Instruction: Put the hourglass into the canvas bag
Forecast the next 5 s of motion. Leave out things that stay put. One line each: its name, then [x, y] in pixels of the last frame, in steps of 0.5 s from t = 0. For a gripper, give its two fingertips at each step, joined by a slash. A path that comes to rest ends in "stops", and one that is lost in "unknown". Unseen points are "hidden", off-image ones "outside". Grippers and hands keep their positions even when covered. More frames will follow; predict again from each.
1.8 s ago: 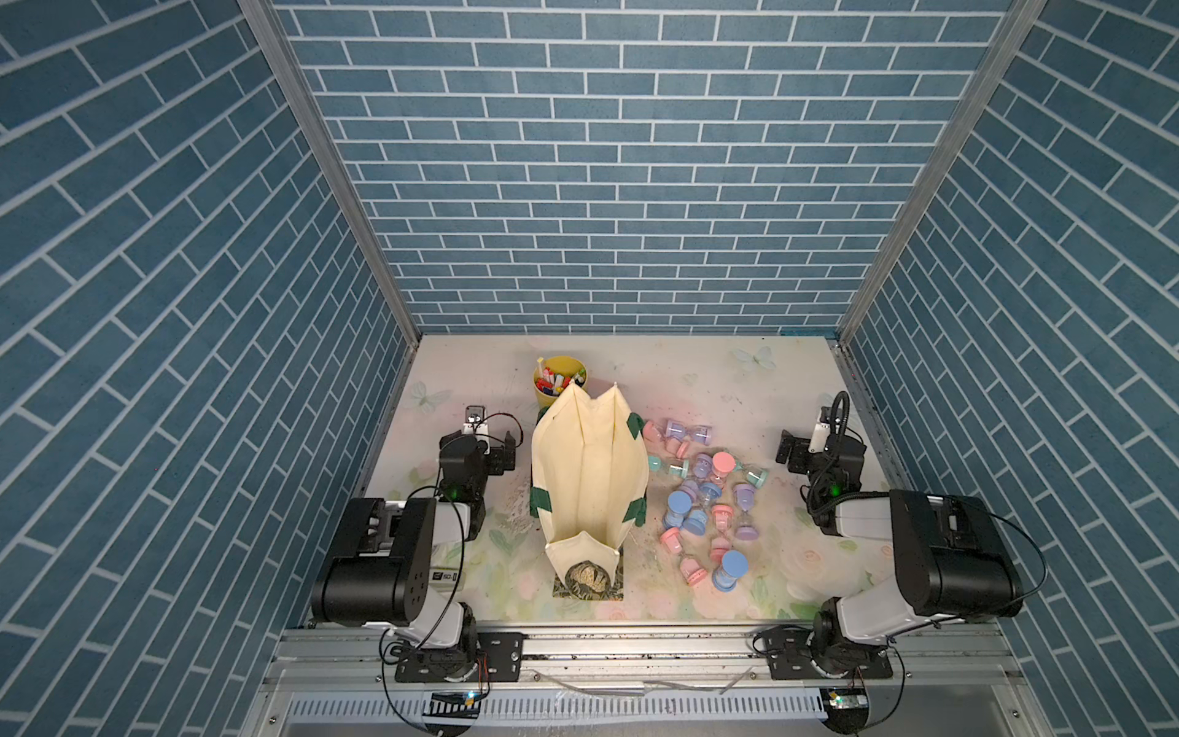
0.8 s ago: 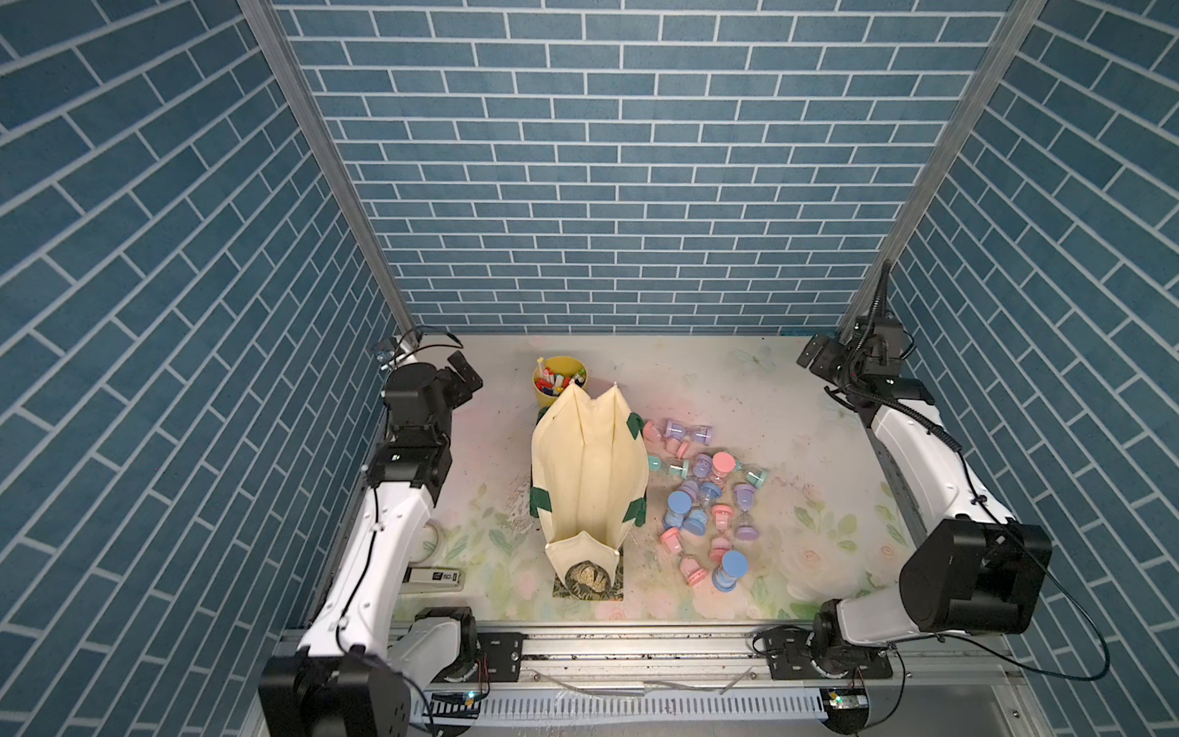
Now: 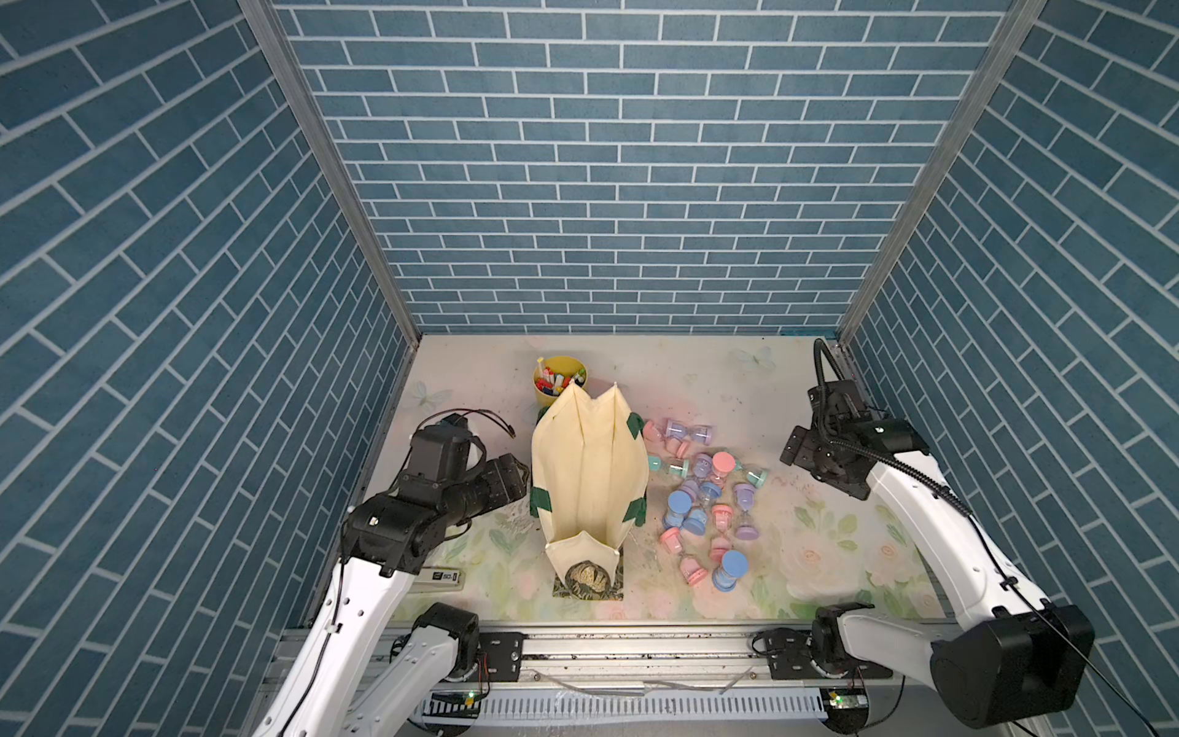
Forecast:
blue hourglass: [730, 569] [730, 569] [730, 569] [726, 569] [743, 581] [760, 590] [761, 586] [760, 577] [757, 567] [759, 553] [742, 512]
left gripper: [475, 468]/[497, 472] [514, 464]/[536, 470] [525, 470]/[547, 475] [529, 477]/[547, 482] [533, 482]/[546, 485] [536, 483]/[545, 485] [538, 482]/[545, 483] [539, 478]/[546, 479] [547, 467]/[554, 468] [554, 456]/[561, 458] [551, 455]/[558, 457]
right gripper: [811, 435]/[836, 431] [759, 464]/[788, 461] [728, 512]/[759, 509] [714, 540]/[748, 539] [712, 558]/[747, 558] [730, 581]/[759, 568] [741, 591]/[766, 569] [743, 579]/[769, 564] [746, 567]/[766, 559] [752, 553]/[767, 549] [735, 512]/[749, 509]

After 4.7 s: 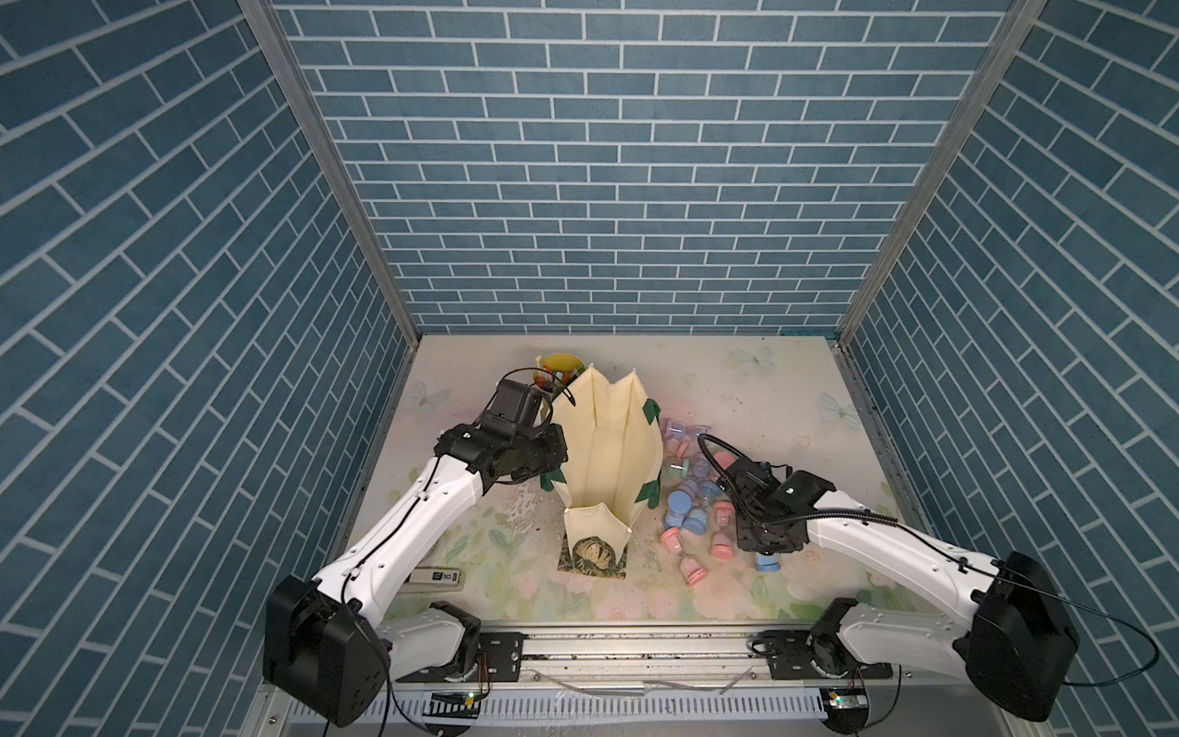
blue hourglass: [763, 545] [724, 483] [660, 445] [612, 444] [605, 466] [603, 473] [597, 472] stops
right gripper: [755, 545]/[770, 542] [717, 483]/[731, 479] [652, 445]/[667, 442] [605, 443]/[619, 442] [597, 464]/[613, 464] [620, 466]/[641, 467] [670, 454]/[695, 456] [717, 444]/[747, 448] [717, 461]/[746, 466] [709, 462]/[737, 468] [711, 462]/[733, 468]

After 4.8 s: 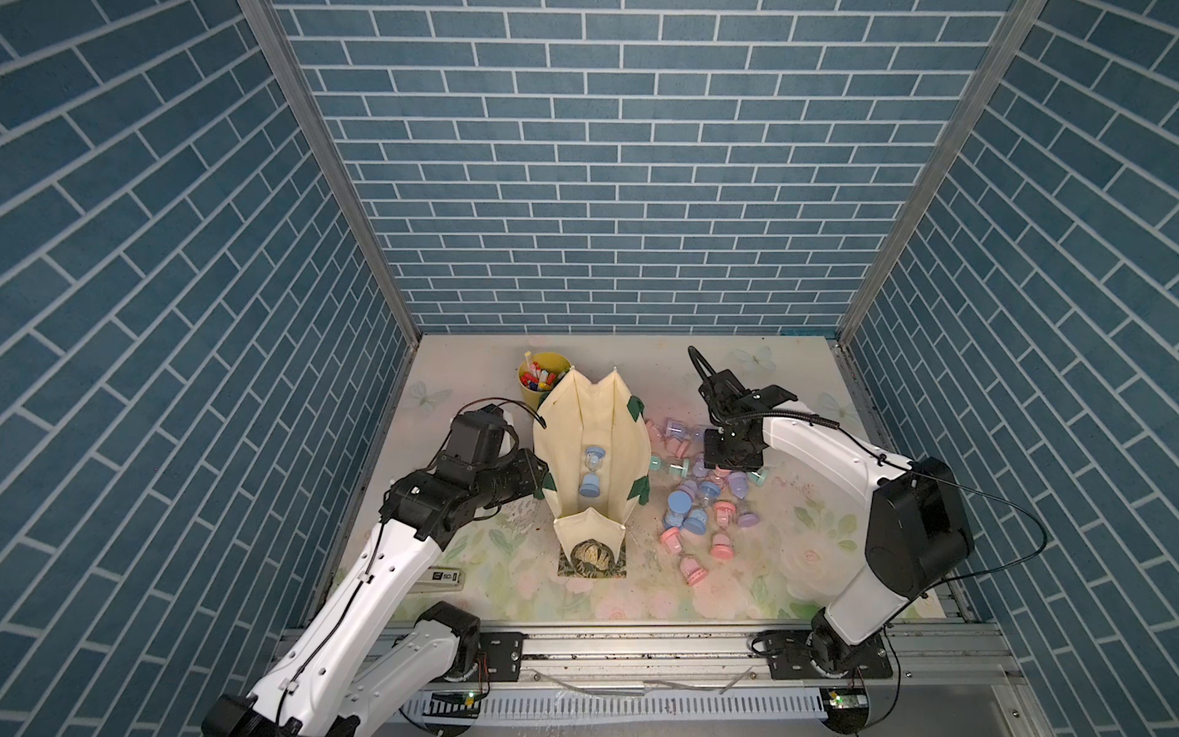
pink hourglass: [720, 468] [720, 468] [720, 468] [725, 465] [697, 445] [636, 435] [595, 462] [595, 480] [596, 488] stops
right gripper: [709, 462]/[735, 468] [713, 462]/[731, 468] [715, 462]/[730, 468] [721, 458]/[736, 463] [698, 434]/[710, 445] [637, 422]/[648, 433] [593, 448]/[606, 457] [589, 470]/[605, 478] [613, 472]/[633, 480] [651, 465]/[676, 472] [670, 478]/[699, 484]

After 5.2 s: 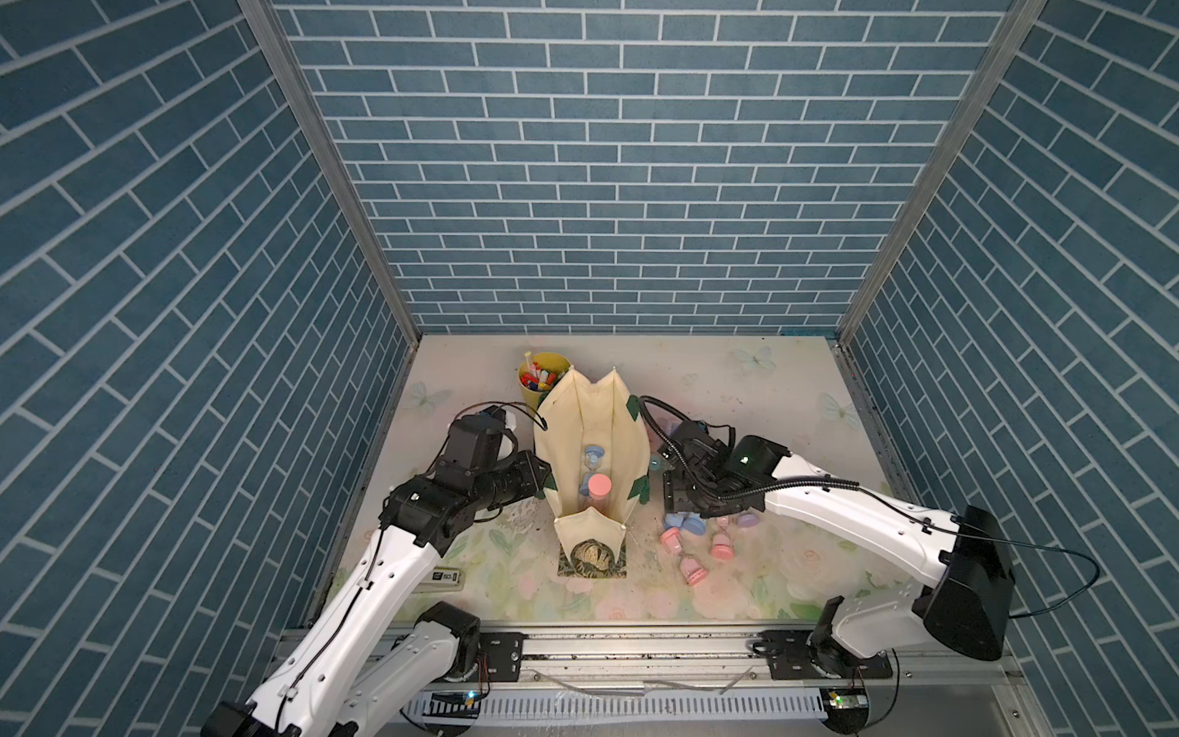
blue hourglass: [678, 509] [678, 509] [678, 509] [679, 506] [681, 504] [703, 483] [722, 458] [714, 435] [691, 416] [654, 419] [624, 431]
right gripper: [667, 492]/[696, 497] [662, 501]/[693, 506] [664, 504]/[690, 509] [669, 503]/[689, 506] [673, 500]/[689, 504] [696, 478]/[709, 485] [718, 452]/[729, 462] [717, 427]/[724, 440] [697, 409]/[703, 422] [658, 411]/[666, 422] [623, 423]/[635, 431]

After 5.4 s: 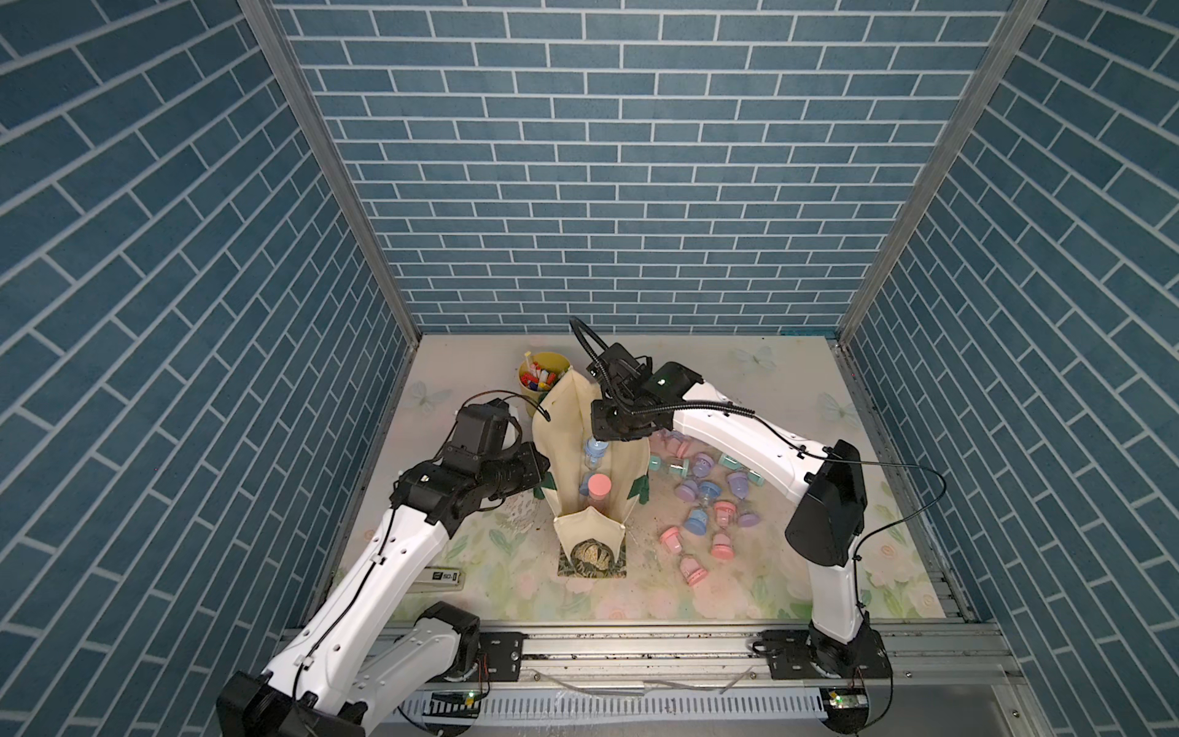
right gripper: [595, 433]/[610, 439] [595, 439]/[614, 442] [597, 433]/[621, 437] [624, 427]/[651, 432] [690, 455]/[718, 458] [731, 479]/[761, 481] [731, 494]/[760, 493] [732, 504]/[757, 502] [735, 505]/[753, 503] [739, 505]/[753, 505] [746, 496]/[761, 497]

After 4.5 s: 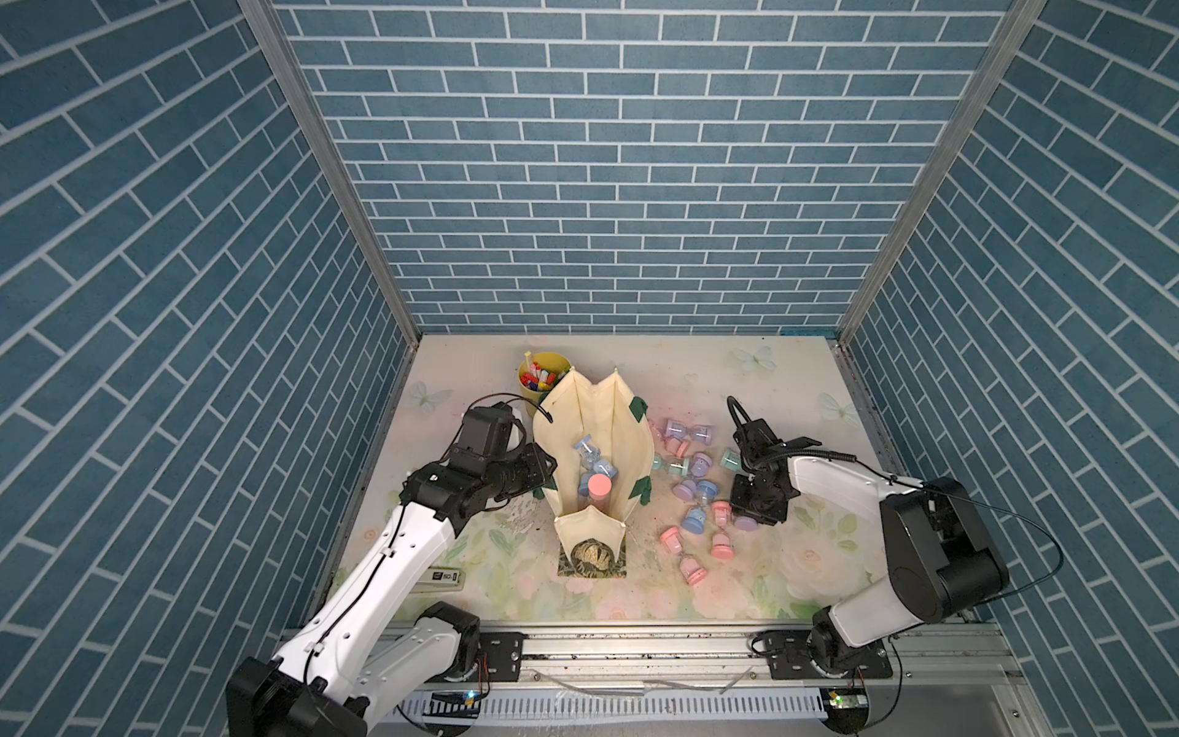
purple hourglass: [746, 503] [755, 494] [747, 471] [732, 432] [692, 411] [634, 411] [604, 427] [597, 453] [606, 451] [612, 459] [632, 465]
right gripper: [739, 505]/[753, 505] [746, 496]/[761, 497] [739, 474]/[753, 476] [724, 436]/[739, 436] [685, 413]/[700, 413] [629, 413]/[644, 412] [598, 431]/[613, 429] [591, 455]/[606, 453] [599, 451]/[615, 450] [597, 459]/[625, 457] [612, 433]/[640, 432]

